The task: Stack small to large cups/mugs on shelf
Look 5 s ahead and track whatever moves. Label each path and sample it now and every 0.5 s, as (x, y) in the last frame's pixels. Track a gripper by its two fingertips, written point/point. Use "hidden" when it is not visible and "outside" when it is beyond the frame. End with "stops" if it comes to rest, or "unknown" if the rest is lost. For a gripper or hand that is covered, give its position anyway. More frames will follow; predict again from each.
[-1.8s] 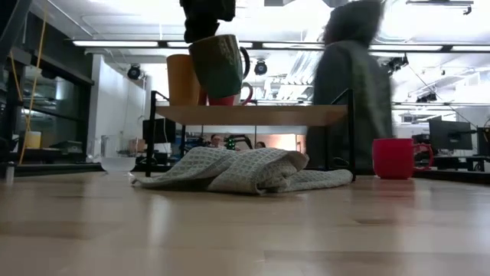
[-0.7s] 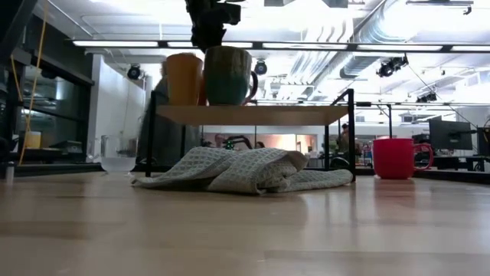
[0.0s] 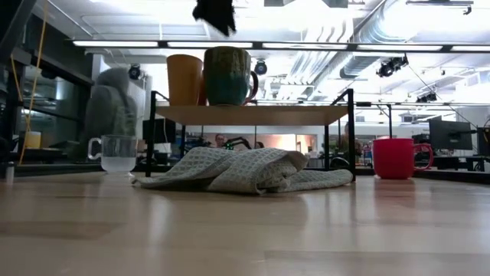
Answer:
robot's left gripper: (229, 34)/(235, 29) outside (224, 6)/(224, 5) (231, 64)/(231, 64) (245, 75)/(245, 75) (242, 79)/(242, 79) (235, 80)/(235, 80) (231, 79)/(231, 79) (252, 58)/(252, 58) outside outside

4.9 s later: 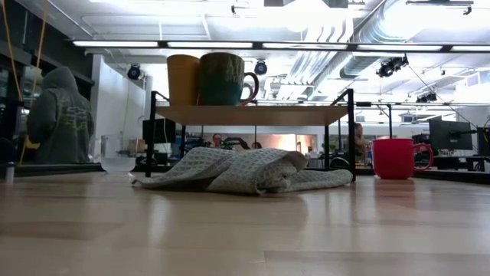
red mug: (397, 159) (397, 159) (397, 159) (397, 159) (397, 159) (397, 158) (396, 157) (396, 156) (358, 86) (335, 44) hidden
robot's right gripper: outside outside outside (387, 55)/(389, 56) (391, 113)/(415, 113) (398, 145)/(424, 148) (402, 146)/(417, 148) (411, 143)/(411, 143) (382, 73)/(382, 73) (332, 16)/(332, 16) outside

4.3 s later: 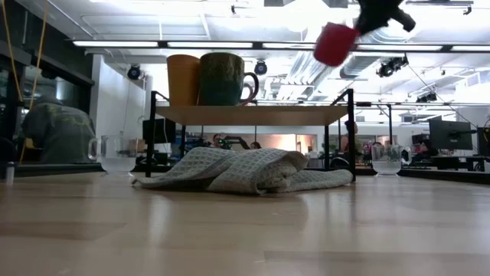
red mug: (335, 44) hidden hidden hidden hidden (275, 28) (276, 50) (277, 86) (272, 93) stops
robot's right gripper: (351, 38)/(351, 38) outside outside outside outside outside (287, 51)/(287, 51) (293, 86)/(293, 86) (284, 91)/(284, 91) (281, 90)/(286, 91) (277, 88)/(287, 91)

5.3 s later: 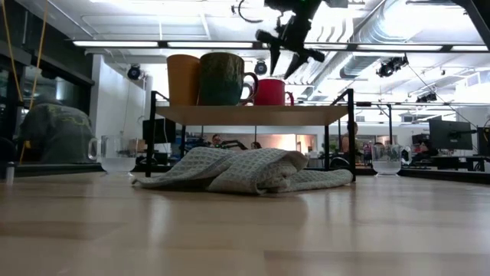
robot's right gripper: (271, 75)/(284, 79) (293, 47)/(304, 48) (324, 11)/(331, 23) outside outside outside outside/(406, 14) outside outside outside outside

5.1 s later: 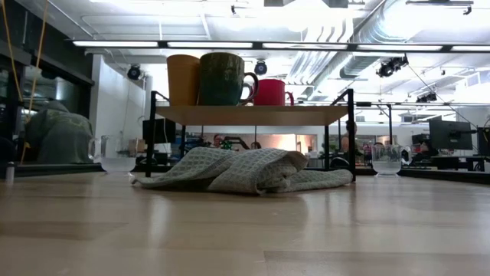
gray mug: hidden hidden (329, 34) hidden hidden hidden (270, 14) (276, 38) (285, 77) (283, 80) (285, 85)
robot's right gripper: outside (457, 67)/(457, 67) (286, 20)/(286, 20) outside outside outside outside (294, 48)/(294, 48) (295, 75)/(295, 75) (296, 80)/(296, 80) (294, 79)/(295, 80)

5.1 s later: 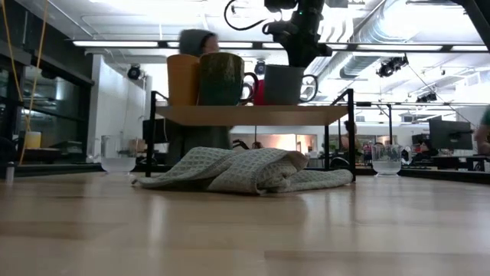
robot's right gripper: (293, 79)/(296, 80) (285, 77)/(288, 78) (279, 75)/(288, 78) (295, 32)/(297, 33) (308, 48)/(308, 48) (306, 71)/(306, 71) (303, 75)/(303, 75) (295, 84)/(295, 84) (291, 82)/(291, 82) (314, 11)/(314, 11) outside

